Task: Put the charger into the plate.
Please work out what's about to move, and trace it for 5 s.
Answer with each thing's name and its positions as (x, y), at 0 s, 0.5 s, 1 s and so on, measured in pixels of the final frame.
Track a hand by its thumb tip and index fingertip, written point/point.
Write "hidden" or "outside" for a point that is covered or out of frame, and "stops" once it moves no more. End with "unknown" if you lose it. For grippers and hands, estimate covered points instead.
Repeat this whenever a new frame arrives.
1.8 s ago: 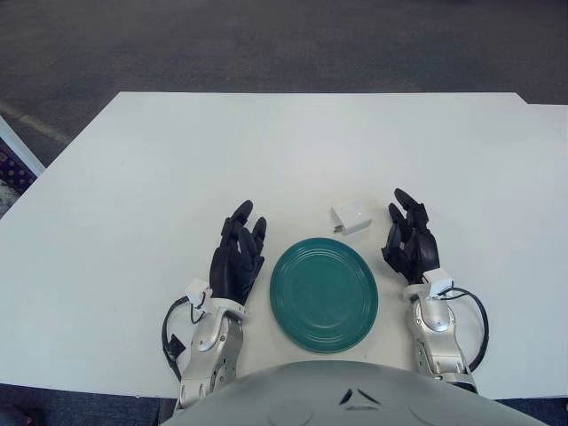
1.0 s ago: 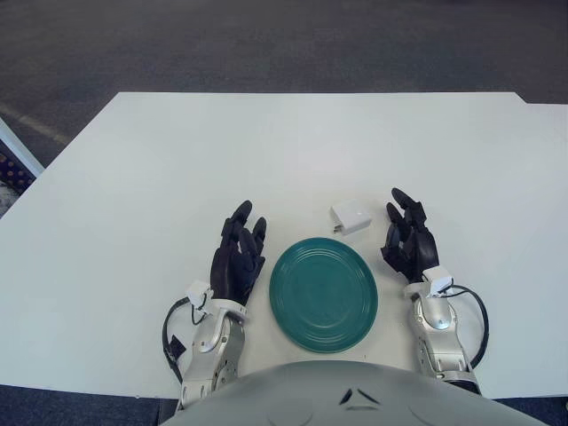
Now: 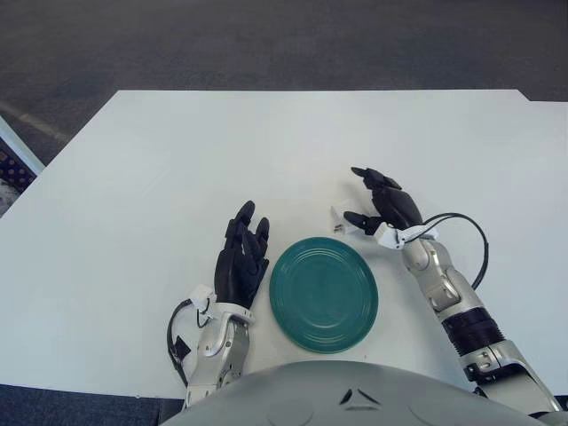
white charger: (351, 217) (343, 206) stops
left robot hand: (248, 232)/(252, 202) (246, 230)/(251, 200) (247, 228)/(250, 198) (248, 226)/(250, 196) (250, 226)/(250, 195) (250, 226)/(250, 196) (250, 226)/(250, 197) (250, 226)/(250, 197) (250, 226)/(251, 195) (251, 224)/(252, 193) (253, 222)/(254, 191)
right robot hand: (344, 214)/(351, 169) (335, 227)/(335, 180) (331, 231)/(330, 181) (329, 234)/(325, 182) (336, 233)/(327, 183) (351, 221)/(341, 179) (353, 219)/(343, 179) (354, 217)/(345, 178) (361, 222)/(349, 181) (368, 224)/(351, 182) (372, 220)/(348, 178)

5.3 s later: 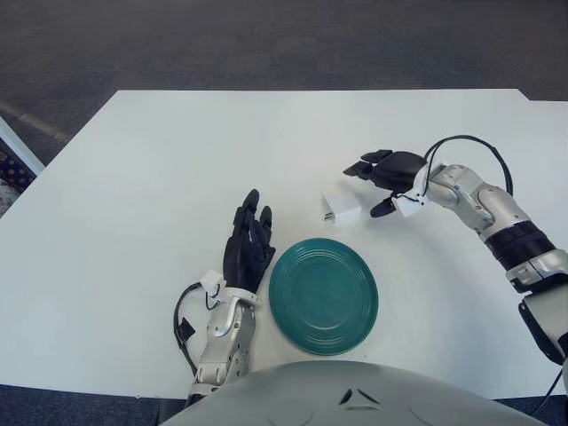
white charger: (342, 205) (342, 205) (342, 205) (340, 204) (339, 203) (340, 199) (342, 197) (343, 198) (343, 200) (342, 195) (340, 184)
left robot hand: (255, 221)/(256, 190) (253, 221)/(255, 191) (249, 221)/(252, 191) (250, 221)/(253, 190) (250, 221)/(254, 190) (249, 223)/(253, 193) (245, 225)/(250, 196) (241, 226)/(248, 197) (239, 228)/(249, 200) (237, 228)/(248, 201) (231, 222)/(243, 198)
right robot hand: (371, 214)/(343, 172) (365, 217)/(337, 176) (358, 217)/(329, 177) (349, 222)/(322, 180) (341, 227)/(315, 184) (338, 224)/(316, 182) (339, 220)/(323, 182) (341, 219)/(328, 186) (344, 220)/(328, 187) (343, 216)/(327, 182) (340, 206)/(323, 170)

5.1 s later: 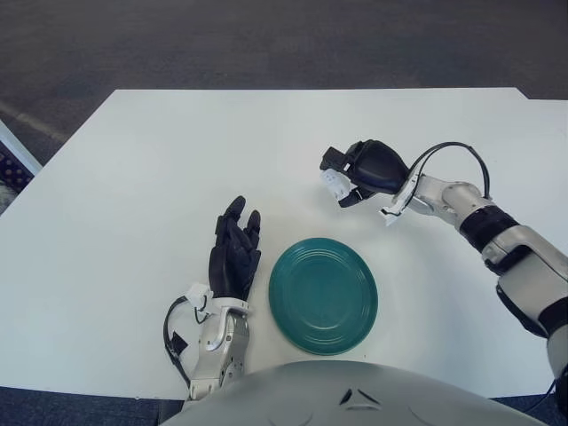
white charger: (340, 182) (332, 201) (325, 252) (329, 285) (331, 294) (335, 293) (344, 283) (351, 275) (355, 270) stops
green plate: (324, 296) (324, 296) (324, 296) (324, 296) (324, 296) (326, 294) (337, 285) (346, 277) stops
left robot hand: (230, 221)/(242, 197) (233, 223)/(245, 199) (229, 225)/(243, 202) (228, 226)/(242, 204) (230, 227)/(243, 205) (231, 229)/(244, 205) (235, 235)/(241, 206) (237, 239)/(238, 205) (231, 235)/(235, 198) (225, 235)/(231, 196) (236, 229)/(241, 192)
right robot hand: (340, 204)/(322, 168) (336, 225)/(311, 185) (335, 276)/(299, 233) (342, 310)/(301, 267) (346, 318)/(303, 275) (349, 319)/(307, 274) (354, 312)/(312, 261) (353, 305)/(310, 247) (337, 289)/(295, 220) (342, 233)/(313, 174) (375, 172)/(358, 138)

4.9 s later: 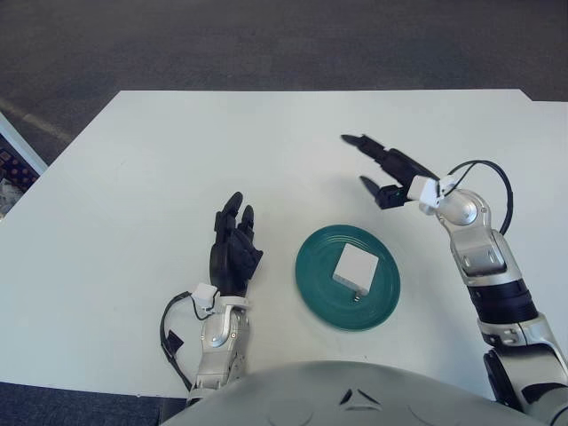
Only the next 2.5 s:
right robot hand: (360, 177)/(342, 137) (410, 187)/(398, 155) (425, 200)/(412, 169) (424, 202)/(409, 172) (423, 206)/(408, 175) (423, 207)/(409, 175)

